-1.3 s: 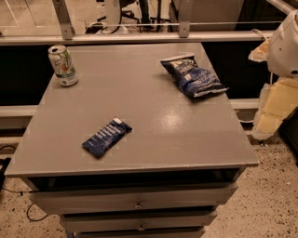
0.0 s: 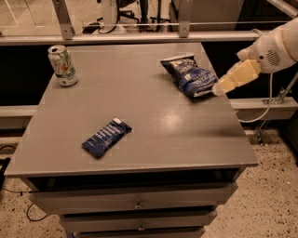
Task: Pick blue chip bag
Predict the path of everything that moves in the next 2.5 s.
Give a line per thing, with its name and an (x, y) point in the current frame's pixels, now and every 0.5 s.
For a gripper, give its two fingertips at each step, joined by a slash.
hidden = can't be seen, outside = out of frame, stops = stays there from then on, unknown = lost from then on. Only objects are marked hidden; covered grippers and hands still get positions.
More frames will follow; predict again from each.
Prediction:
blue chip bag: (193, 77) (193, 77) (193, 77) (194, 76) (194, 70) (193, 65)
robot gripper with yellow fingers: (217, 93)/(214, 87) (200, 88)/(201, 79) (183, 82)/(187, 71) (184, 79)/(186, 72) (186, 70)/(188, 65) (188, 62)/(189, 57)

